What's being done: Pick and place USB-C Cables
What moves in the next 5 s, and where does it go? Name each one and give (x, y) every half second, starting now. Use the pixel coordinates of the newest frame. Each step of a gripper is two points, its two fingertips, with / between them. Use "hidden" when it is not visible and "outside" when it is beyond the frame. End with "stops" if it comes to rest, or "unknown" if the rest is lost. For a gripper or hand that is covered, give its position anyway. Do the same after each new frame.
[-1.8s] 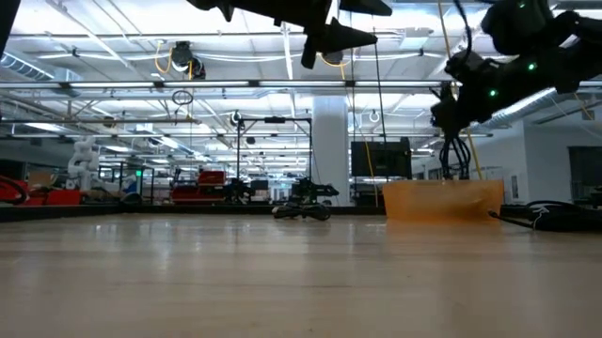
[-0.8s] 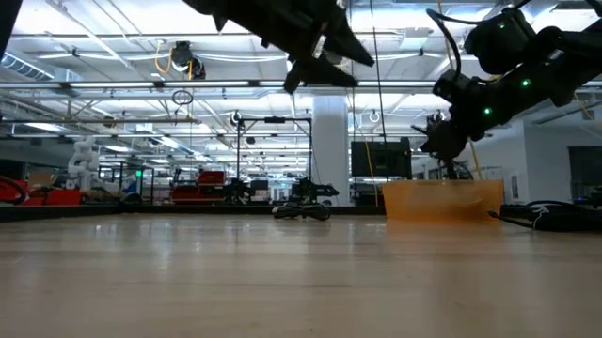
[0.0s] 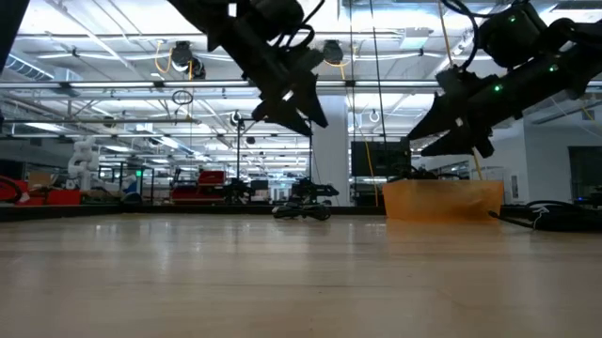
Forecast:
black bundled cable: (301, 211) (301, 211) (301, 211) (301, 211) (305, 198) (308, 185) (326, 153) (382, 62) (404, 22) (410, 20) (408, 18)
robot's left gripper: (314, 136)/(327, 127) (297, 181)/(307, 176) (296, 190)/(297, 193) (295, 192)/(295, 196) (284, 213)/(282, 219) (280, 216)/(280, 217) (294, 167)/(295, 167) (375, 66)/(376, 65) (391, 40)/(392, 38) (404, 38)/(405, 35) (404, 36)/(407, 31)
robot's right gripper: (410, 145)/(423, 159) (411, 104)/(419, 125) (413, 111)/(421, 131) (412, 110)/(422, 130) (412, 109)/(421, 129) (412, 108)/(421, 128) (410, 116)/(420, 134) (407, 75)/(406, 95) (417, 12)/(410, 33) outside/(414, 19) (420, 2)/(420, 3)

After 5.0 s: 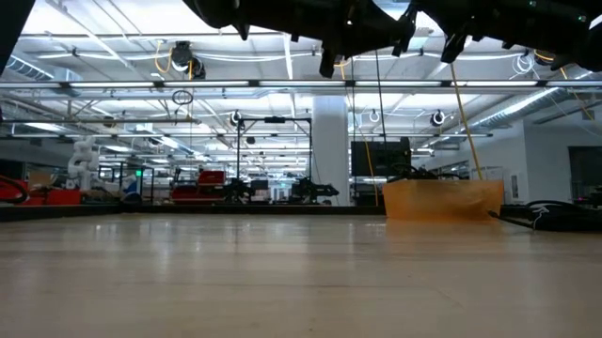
black bundled cable: (408, 18) (407, 42) (429, 115) (453, 151) (450, 163) (447, 175) (444, 185) stops
robot's left gripper: (404, 36)/(407, 31) (394, 55)/(405, 39) (375, 90)/(389, 72) (374, 90)/(388, 72) (374, 90)/(388, 72) (372, 95)/(387, 78) (370, 109)/(384, 92) (372, 110)/(387, 91) (367, 118)/(382, 98) stops
robot's right gripper: (420, 2)/(420, 3) (411, 32)/(411, 32) (426, 106)/(426, 106) (446, 143)/(447, 142) (442, 155)/(451, 149) (422, 107)/(439, 109) (416, 126)/(425, 143) (451, 123)/(449, 147) (535, 46)/(525, 97) (563, 63)/(554, 113) (591, 164)/(599, 189)

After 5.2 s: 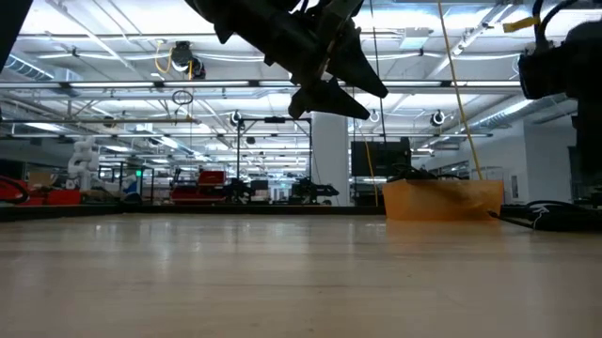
black coiled cable with white tie: (557, 217) (557, 217) (555, 217) (531, 202) (451, 134) (415, 90) (432, 120) (444, 143) (449, 150) (450, 158) (446, 166)
robot's left gripper: (369, 115)/(384, 95) (369, 115)/(384, 95) (369, 116)/(384, 96) (369, 116)/(384, 96) (368, 117)/(383, 99) (367, 117)/(383, 99) (367, 117)/(383, 99) (367, 117)/(383, 99) (366, 118)/(382, 101) (362, 122)/(378, 106) (335, 81)/(348, 64)
robot's right gripper: (580, 163)/(587, 181) (556, 210)/(563, 217) (546, 238)/(548, 236) (541, 243)/(541, 243) (459, 175)/(459, 175) (406, 99)/(407, 99) (422, 121)/(423, 120) (443, 176)/(444, 176) (438, 169)/(445, 169) (421, 156)/(438, 162) (425, 141)/(443, 149)

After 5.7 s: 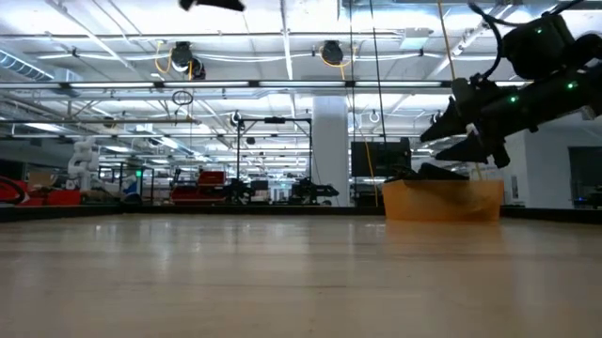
robot's left gripper: (251, 10)/outside (199, 25)/(210, 14) (148, 65)/(163, 61) (149, 144)/(165, 134) (173, 149)/(179, 132) (165, 162)/(169, 149) stops
robot's right gripper: (424, 147)/(439, 164) (430, 136)/(442, 152) (429, 121)/(437, 140) (429, 116)/(434, 140) (429, 116)/(434, 140) (429, 116)/(434, 140) (436, 113)/(439, 138) (439, 110)/(442, 136) (441, 104)/(443, 129) stops

